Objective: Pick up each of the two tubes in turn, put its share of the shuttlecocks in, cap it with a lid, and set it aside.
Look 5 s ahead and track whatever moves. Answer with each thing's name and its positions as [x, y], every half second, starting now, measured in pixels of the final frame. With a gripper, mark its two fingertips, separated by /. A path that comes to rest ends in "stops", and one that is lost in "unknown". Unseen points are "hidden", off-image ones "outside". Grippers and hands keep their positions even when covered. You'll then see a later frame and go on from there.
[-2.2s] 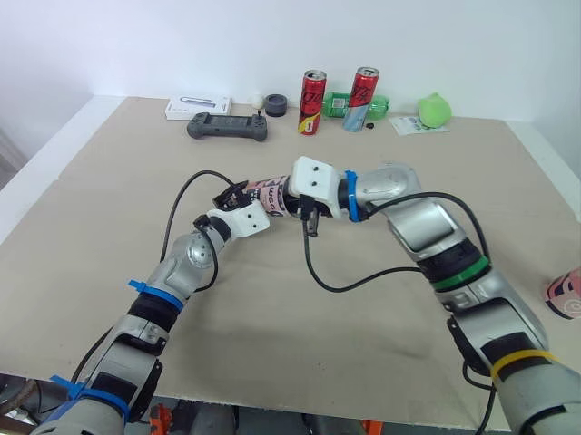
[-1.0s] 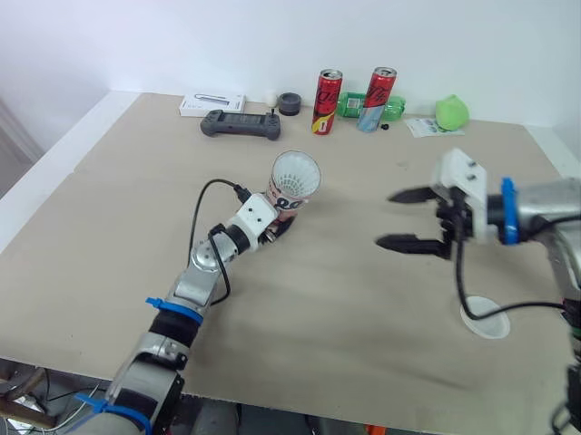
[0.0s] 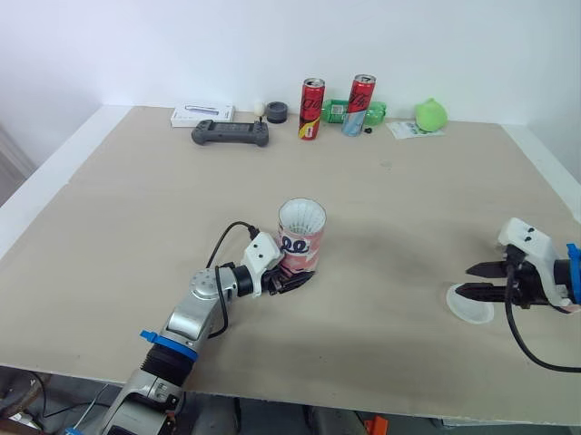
pink patterned tube: [300, 240] [300, 240] [300, 240] [300, 240] [302, 240] [303, 240] [303, 240] [303, 239] [308, 236] stops
white round lid: [470, 304] [470, 304] [469, 306] [466, 311] [471, 305] [474, 306] [475, 306] [430, 251] [347, 202] [314, 201] [315, 205]
right gripper: [455, 290]/[466, 272] [460, 304]/[462, 299] [453, 315]/[464, 291] [449, 319]/[463, 289] [447, 315]/[460, 286] [447, 295]/[462, 267] [462, 297]/[472, 282] [423, 238]/[429, 228] [341, 184]/[344, 176] [305, 183]/[307, 175] [304, 189]/[306, 181]

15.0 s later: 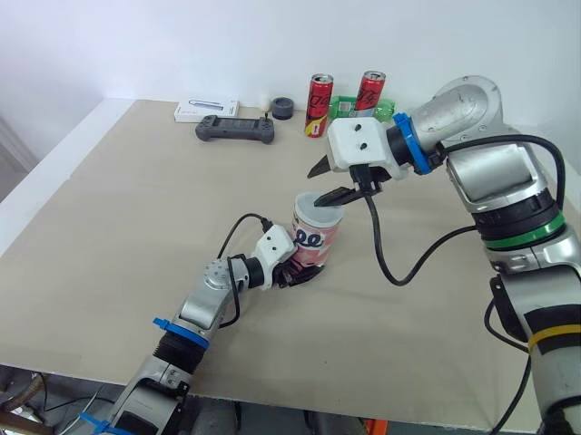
pink patterned tube: [314, 235] [314, 235] [314, 235] [313, 236] [307, 234] [295, 233] [284, 225] [271, 218] [271, 220] [355, 197] [477, 207]
white round lid: [319, 209] [319, 208] [319, 208] [317, 211] [310, 208] [296, 206] [283, 199] [271, 191] [271, 194] [367, 169] [506, 179]
left gripper: [325, 266]/[302, 245] [324, 266]/[302, 245] [324, 266]/[302, 245] [324, 266]/[302, 245] [316, 269]/[295, 242] [284, 279]/[267, 248] [255, 283]/[239, 251] [256, 282]/[238, 250] [257, 281]/[240, 250] [280, 263]/[260, 232] [333, 244]/[312, 210]
right gripper: [313, 204]/[307, 177] [317, 208]/[306, 160] [304, 196]/[303, 189] [306, 217]/[305, 211] [331, 225]/[332, 194] [338, 262]/[347, 227] [283, 266]/[302, 240] [260, 255]/[281, 229] [258, 255]/[279, 231] [328, 224]/[356, 214] [433, 233]/[464, 231]

